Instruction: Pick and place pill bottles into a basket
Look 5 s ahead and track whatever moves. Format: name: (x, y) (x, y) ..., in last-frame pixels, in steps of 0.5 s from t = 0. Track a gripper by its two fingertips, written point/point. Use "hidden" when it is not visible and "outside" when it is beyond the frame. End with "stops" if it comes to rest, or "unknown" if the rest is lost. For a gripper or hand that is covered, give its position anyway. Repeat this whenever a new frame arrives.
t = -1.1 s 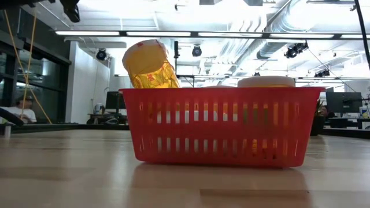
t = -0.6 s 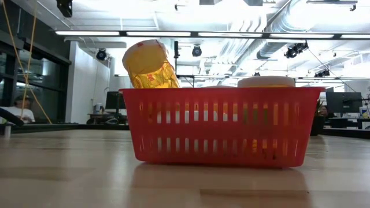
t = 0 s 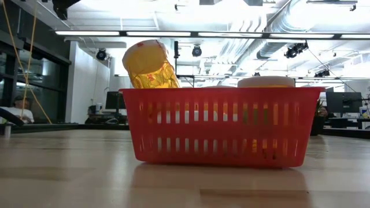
robot's left gripper: outside (78, 0)/outside (79, 9)/outside (80, 10)/outside (80, 11)/outside (82, 13)/(81, 3) (92, 26)/(91, 15) (93, 35)/(90, 24) (92, 44)/(89, 34) (97, 46)/(94, 40) (96, 53)/(94, 50)
robot's right gripper: outside outside (299, 6)/(299, 6) (303, 15)/(303, 15) (306, 17)/(306, 17) (295, 29)/(295, 29) (287, 42)/(287, 42) (287, 47)/(287, 47) (290, 49)/(290, 49) (292, 50)/(292, 50) (293, 52)/(293, 52)

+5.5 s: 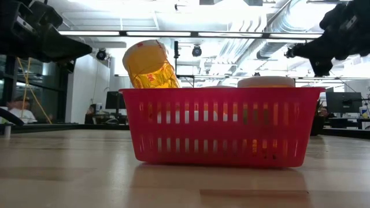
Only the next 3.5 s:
robot's right gripper: (292, 54)/(292, 54) (288, 59)/(288, 59) (288, 63)/(288, 63) stops

